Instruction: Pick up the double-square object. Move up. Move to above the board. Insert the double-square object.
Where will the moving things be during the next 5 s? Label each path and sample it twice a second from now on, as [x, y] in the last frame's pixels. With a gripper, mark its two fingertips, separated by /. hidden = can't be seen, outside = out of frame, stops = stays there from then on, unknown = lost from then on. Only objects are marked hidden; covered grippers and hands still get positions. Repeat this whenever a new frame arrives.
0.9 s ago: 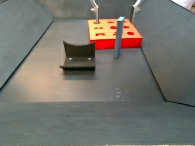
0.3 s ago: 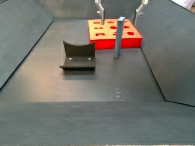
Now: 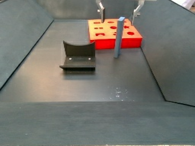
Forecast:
blue double-square peg: [119, 37] [119, 37] [119, 37] [122, 37] [122, 35] [122, 28] [121, 20] [120, 12] [119, 4] [116, 1] hidden
gripper: [105, 22]/[130, 24] [111, 28]/[135, 30] [113, 27]/[135, 29] [119, 27]/[129, 28] [118, 25]/[128, 26] [117, 20]/[127, 21] [119, 6]/[129, 7] outside outside outside outside

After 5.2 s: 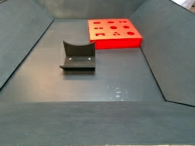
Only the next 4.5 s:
blue double-square peg: hidden [102, 2] [97, 6] [96, 7] [95, 8] [96, 9] [97, 10] [99, 11] [98, 13] [97, 15]
gripper: outside outside outside outside outside outside outside outside/[99, 1] [98, 2]/[99, 4] [97, 8]/[98, 11]

